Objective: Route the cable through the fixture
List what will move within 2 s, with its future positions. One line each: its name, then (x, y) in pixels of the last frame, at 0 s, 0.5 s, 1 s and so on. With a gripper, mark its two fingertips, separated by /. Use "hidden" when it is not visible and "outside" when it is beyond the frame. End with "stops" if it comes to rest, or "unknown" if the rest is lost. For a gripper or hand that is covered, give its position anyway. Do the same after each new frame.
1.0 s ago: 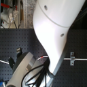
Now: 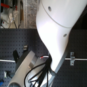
robot gripper: (27, 63)/(29, 64) (25, 59)/(27, 60) (23, 54)/(25, 56) (22, 50)/(24, 52) (21, 48)/(23, 50)

